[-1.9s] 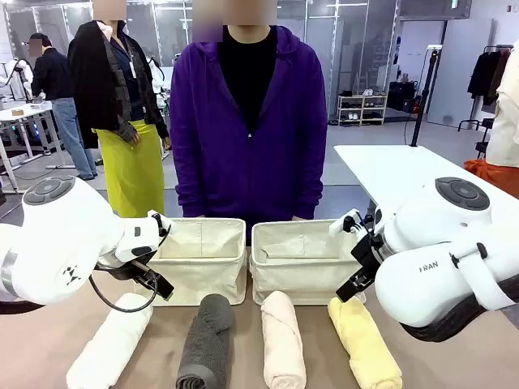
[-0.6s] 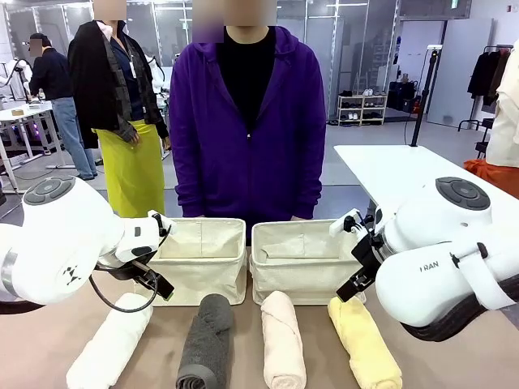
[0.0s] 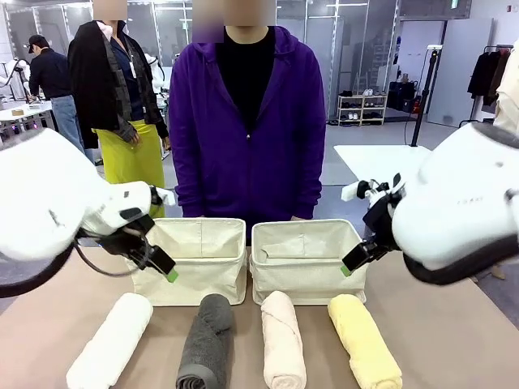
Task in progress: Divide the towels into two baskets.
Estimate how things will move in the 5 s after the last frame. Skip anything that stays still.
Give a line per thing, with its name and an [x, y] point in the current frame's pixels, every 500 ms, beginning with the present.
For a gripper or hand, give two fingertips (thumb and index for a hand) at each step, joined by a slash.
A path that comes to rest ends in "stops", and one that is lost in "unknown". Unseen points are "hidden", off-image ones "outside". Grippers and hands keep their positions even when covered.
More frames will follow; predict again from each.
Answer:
hand on the left: [204, 229]/[197, 242] [204, 229]/[197, 242] [204, 229]/[197, 243] [204, 229]/[197, 243] [202, 216]/[192, 229] [200, 199]/[187, 212] [196, 200]/[183, 215] [192, 201]/[180, 218] [187, 202]/[177, 220] [191, 205]/[181, 224] [195, 207]/[185, 227]
hand on the right: [291, 229]/[297, 243] [290, 229]/[296, 243] [290, 229]/[296, 243] [291, 229]/[297, 243] [304, 228]/[310, 242] [319, 226]/[326, 241] [309, 227]/[316, 241] [299, 228]/[305, 242] [289, 229]/[295, 242] stops
robot's left gripper: [172, 276]/[147, 265] [114, 242]/[106, 254] [10, 237]/[12, 260] outside outside outside outside outside outside [13, 237]/[0, 262] [75, 260]/[48, 274]
robot's right gripper: [373, 257]/[345, 269] [393, 248]/[381, 232] [510, 254]/[507, 220] outside stops

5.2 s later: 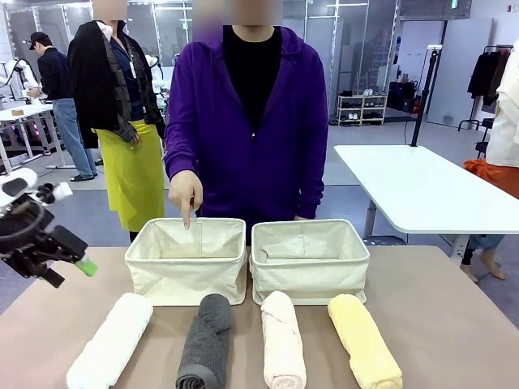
white rolled towel: [111, 343] [111, 343] [111, 343] [112, 344] [113, 344] [112, 344] [108, 337] [99, 322] [103, 299] [125, 263] [147, 228]
hand on the left: [196, 208]/[187, 229] [196, 210]/[186, 231] [196, 212]/[185, 233] [197, 213]/[185, 233] [197, 213]/[186, 235] [197, 215]/[186, 237] [197, 216]/[187, 239] stops
robot's left gripper: [90, 272]/[60, 282] [109, 295]/[73, 304] [126, 316]/[88, 325] [130, 339]/[95, 347] [128, 349]/[108, 353] [126, 348]/[108, 352] [126, 348]/[108, 352] [108, 337]/[92, 335] [104, 289]/[97, 277] [148, 237]/[146, 223] [150, 237]/[149, 223]

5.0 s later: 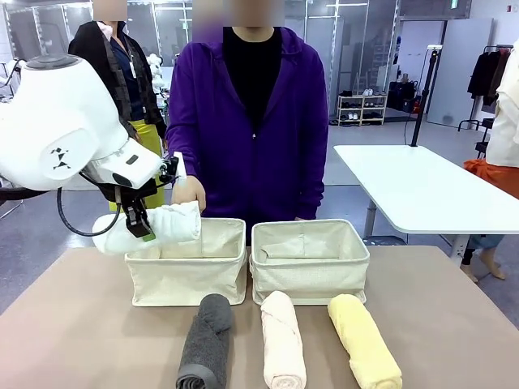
white rolled towel: [147, 228] [161, 233] [175, 237] [189, 242] [190, 247] [190, 252] stops
hand on the left: [200, 215]/[191, 237] outside outside outside outside outside outside outside [202, 227]/[196, 241] stops
robot's left gripper: [150, 237]/[149, 223] [174, 227]/[176, 213] [183, 236]/[184, 224] [187, 250]/[190, 232] [189, 249]/[191, 225] [191, 250]/[193, 226] [191, 250]/[193, 226] [191, 250]/[193, 226] [183, 234]/[178, 216] [102, 216]/[112, 217] outside

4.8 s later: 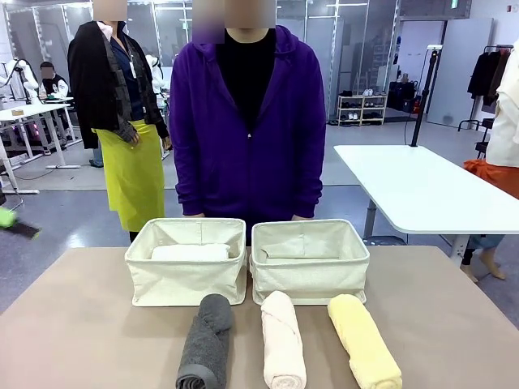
hand on the left: [204, 227]/[199, 241] [205, 227]/[200, 241] [212, 226]/[206, 240] [224, 225]/[217, 239] [225, 224]/[218, 239] [220, 224]/[212, 239] [208, 224]/[200, 238] [201, 224]/[194, 239] stops
hand on the right: [292, 228]/[298, 241] [294, 229]/[299, 242] [296, 221]/[303, 234] [306, 209]/[315, 226] [308, 205]/[317, 224] [304, 207]/[312, 226] [297, 207]/[307, 227] [295, 209]/[306, 230] stops
robot's left gripper: [16, 223]/[42, 233] outside outside stops
robot's right gripper: outside outside outside outside outside outside [453, 273]/[430, 245] [402, 293]/[371, 276] [373, 320]/[339, 313] [359, 333]/[341, 332] [353, 332]/[345, 332]

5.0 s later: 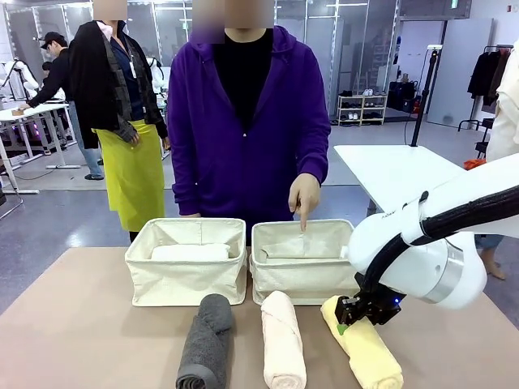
yellow rolled towel: [362, 344] [362, 344] [371, 323] [340, 241] [324, 223] [316, 225] [311, 229] [303, 241] [298, 254] stops
robot's right gripper: [353, 332]/[345, 332] [357, 332]/[342, 331] [356, 308]/[345, 317] [330, 230]/[327, 244] [300, 217]/[300, 230] [300, 217]/[300, 230] [295, 223]/[297, 236] [296, 214]/[299, 237] stops

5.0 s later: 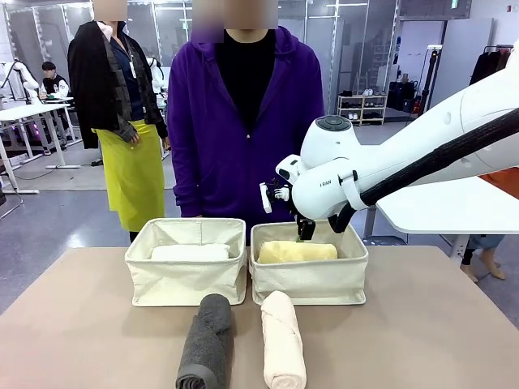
hand on the left: [203, 228]/[196, 241] [203, 228]/[197, 241] [204, 228]/[197, 241] [204, 228]/[197, 241] [204, 228]/[198, 241] [206, 228]/[200, 241] [209, 228]/[203, 241] [217, 227]/[211, 241] [225, 227]/[218, 241] [221, 226]/[214, 241] [218, 225]/[211, 240]
hand on the right: outside outside [299, 229]/[306, 241] [300, 229]/[307, 241] [301, 229]/[307, 241] [302, 228]/[308, 241] [304, 228]/[310, 241] [308, 222]/[314, 234] [303, 208]/[310, 213] [304, 209]/[312, 223] [304, 210]/[314, 231]
robot's right gripper: [296, 213]/[300, 238] [293, 204]/[293, 230] [297, 204]/[293, 230] [297, 204]/[293, 230] [314, 215]/[307, 237] [409, 255]/[396, 262] outside outside outside outside outside

